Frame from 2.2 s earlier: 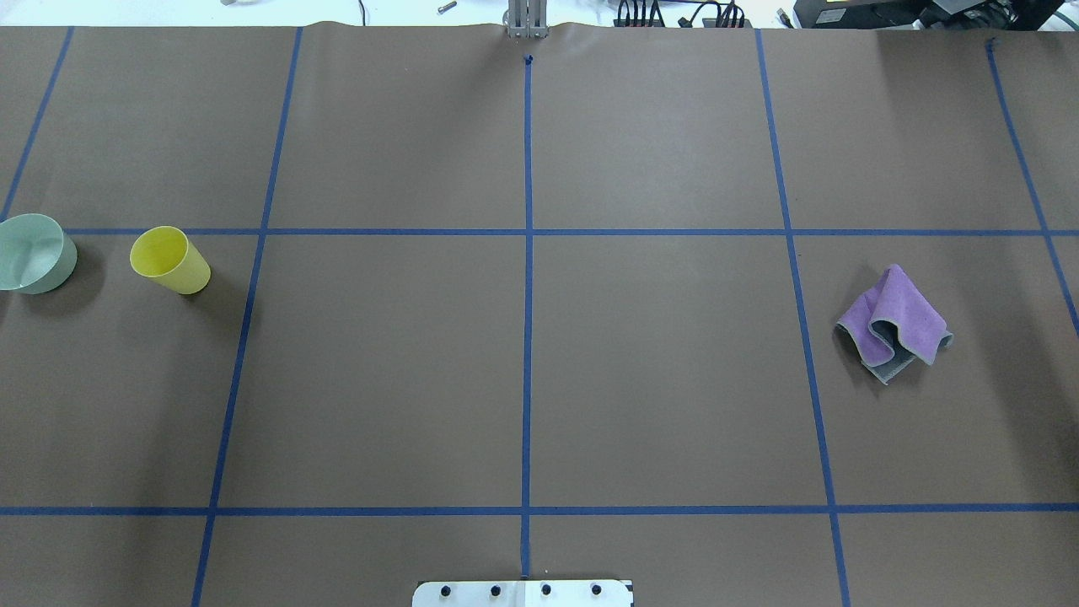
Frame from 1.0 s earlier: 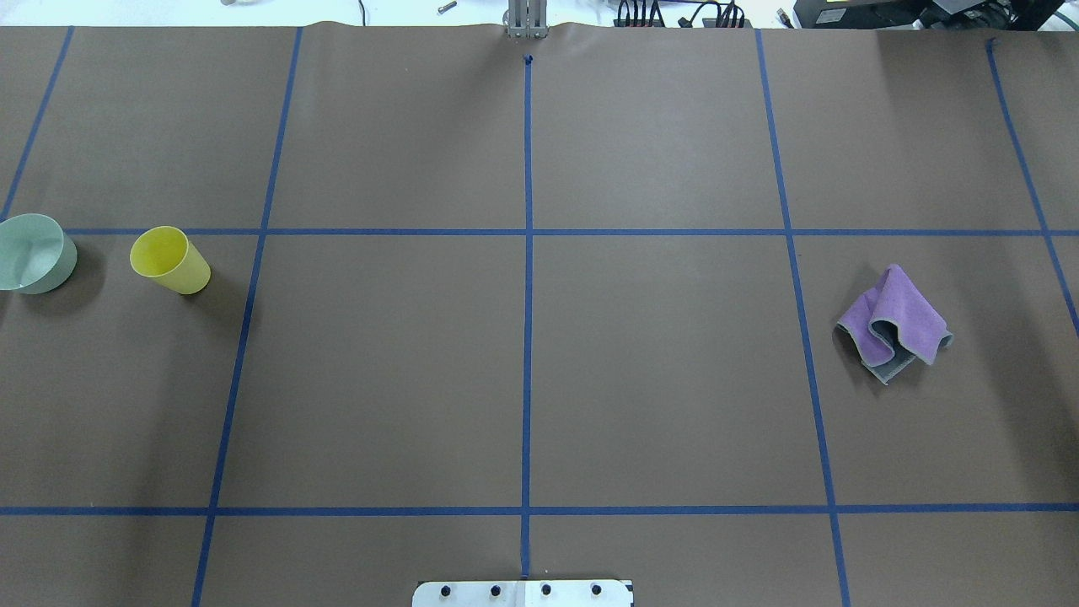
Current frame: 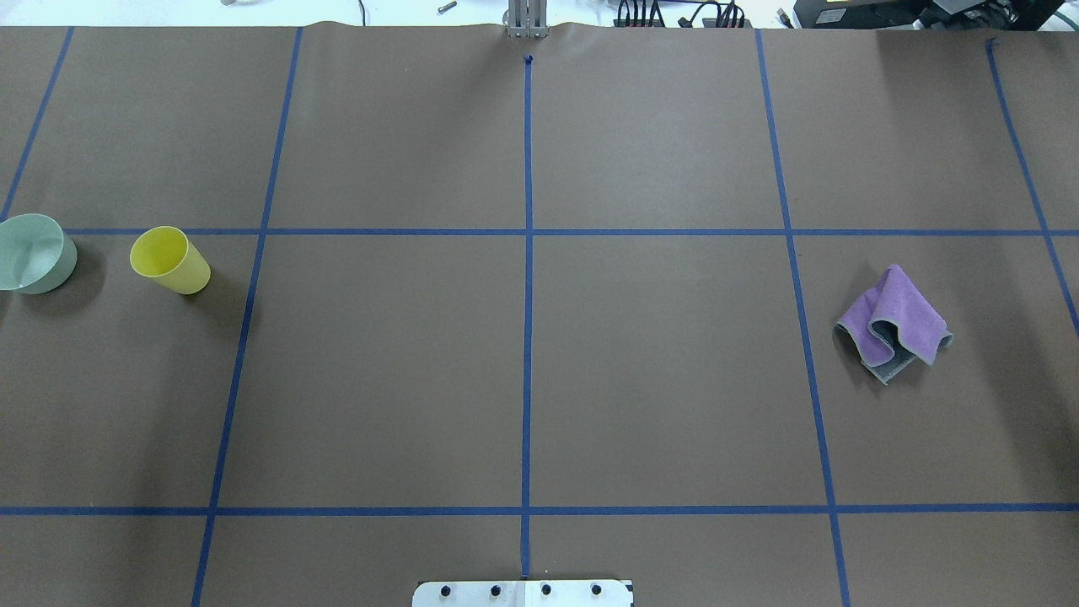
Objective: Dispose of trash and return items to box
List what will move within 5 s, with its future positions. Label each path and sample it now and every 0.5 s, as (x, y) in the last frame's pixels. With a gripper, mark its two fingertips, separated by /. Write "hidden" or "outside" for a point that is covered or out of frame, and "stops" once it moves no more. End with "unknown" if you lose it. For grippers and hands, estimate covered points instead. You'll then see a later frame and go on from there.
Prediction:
left gripper: outside outside outside outside outside outside outside (145, 224)/(86, 250) (165, 243)/(113, 264) (159, 258)/(132, 269) (131, 255)/(123, 259)

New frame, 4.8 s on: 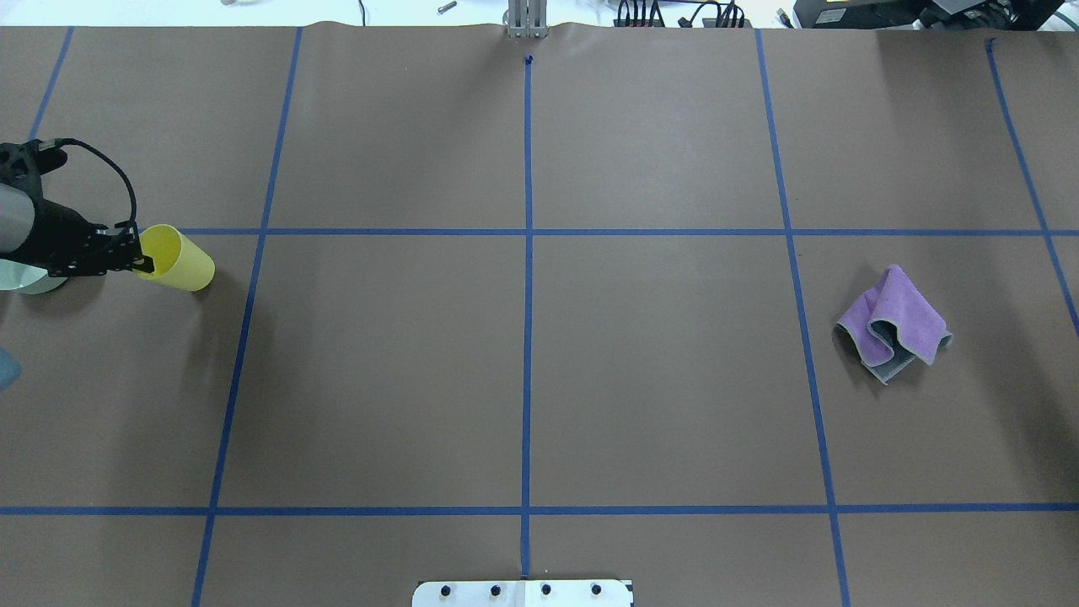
yellow cup: (174, 258) (127, 233) (40, 209) hidden hidden hidden hidden hidden hidden hidden hidden
left gripper: (153, 265)/(145, 268) (102, 242)/(96, 246) (13, 216)/(7, 221) outside outside outside outside outside outside outside outside

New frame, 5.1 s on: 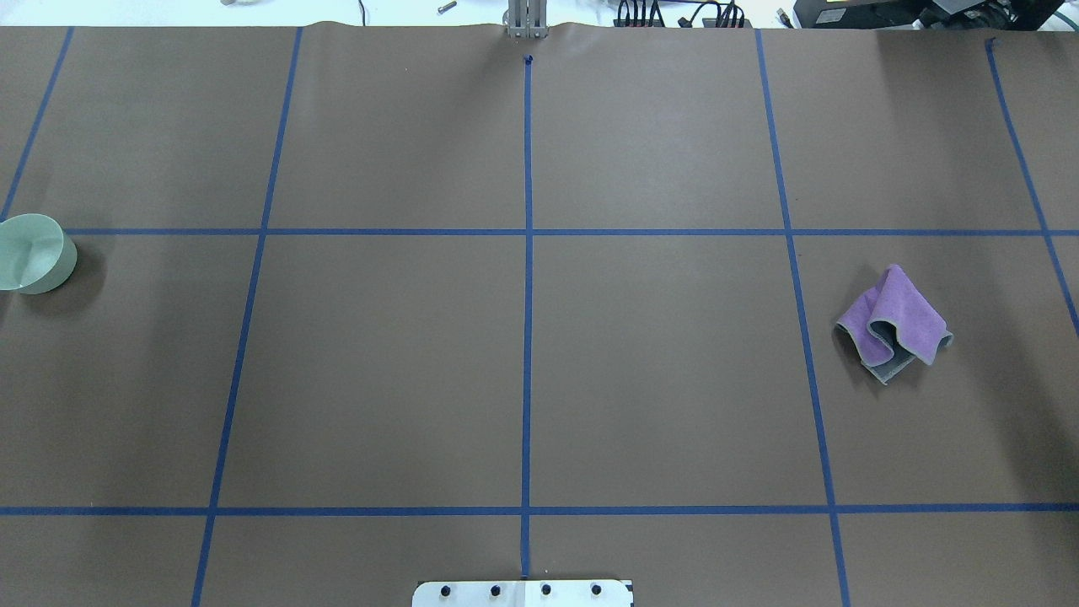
pale green bowl: (32, 253) (32, 253) (32, 253) (32, 253) (34, 252) (48, 248) (61, 238) (24, 206) hidden hidden hidden
left gripper: outside outside outside (16, 225)/(0, 246) (22, 252)/(1, 268) (19, 257)/(8, 264) (25, 253)/(18, 256) outside outside outside outside

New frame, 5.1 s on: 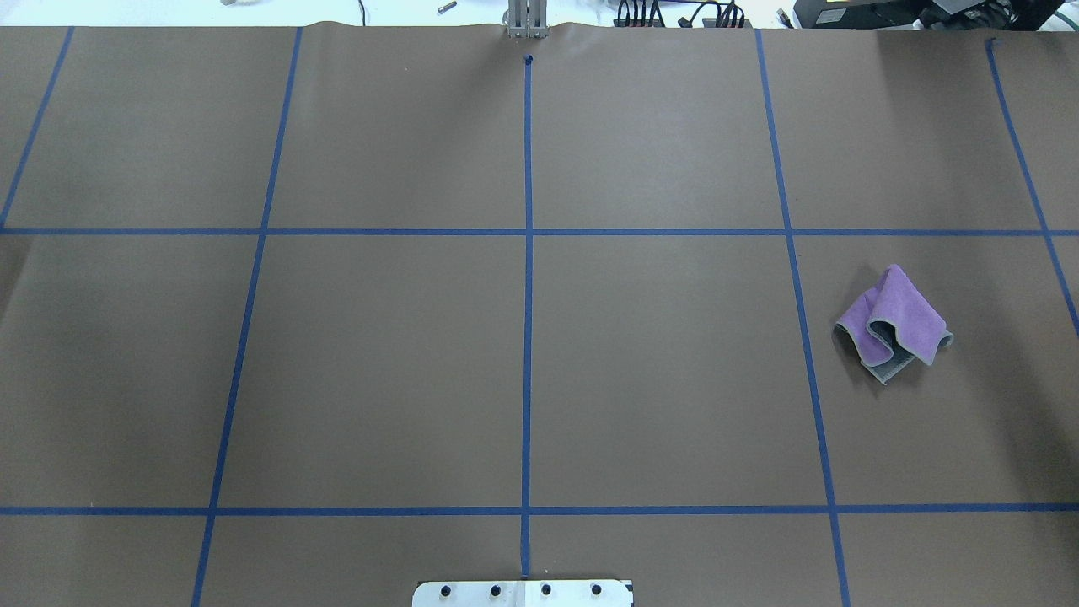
right gripper: outside outside outside outside outside outside (1042, 275)/(1077, 277) (955, 288)/(1021, 290) (874, 295)/(936, 298) (862, 293)/(919, 295) (895, 289)/(907, 291)

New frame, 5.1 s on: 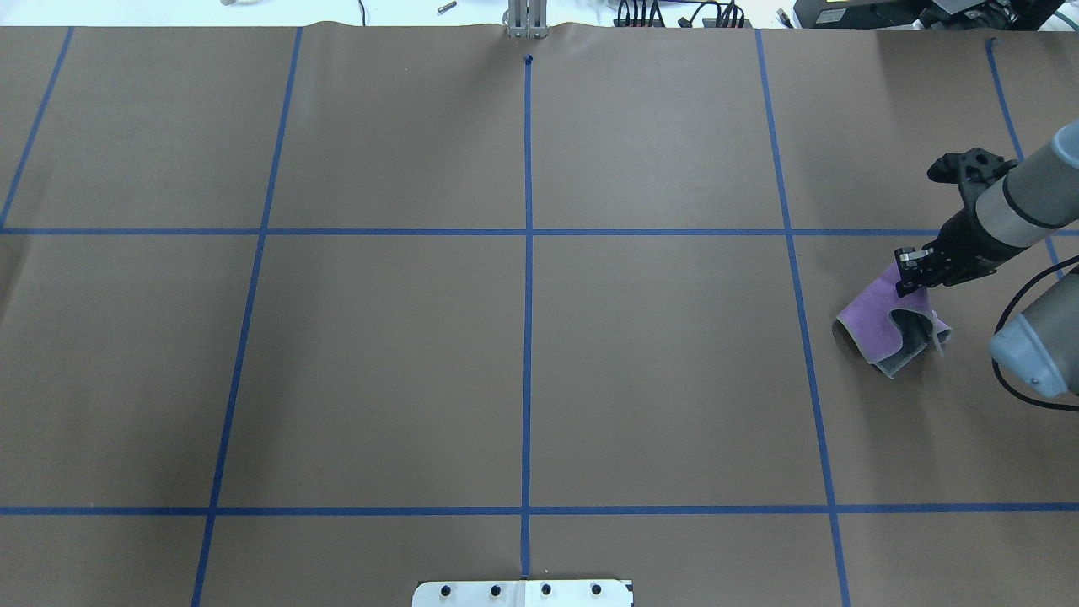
purple cloth: (894, 319) (961, 263) hidden hidden hidden hidden hidden hidden hidden hidden hidden
right gripper: (899, 288)/(905, 290) (983, 238)/(990, 239) outside outside outside outside outside outside outside outside outside

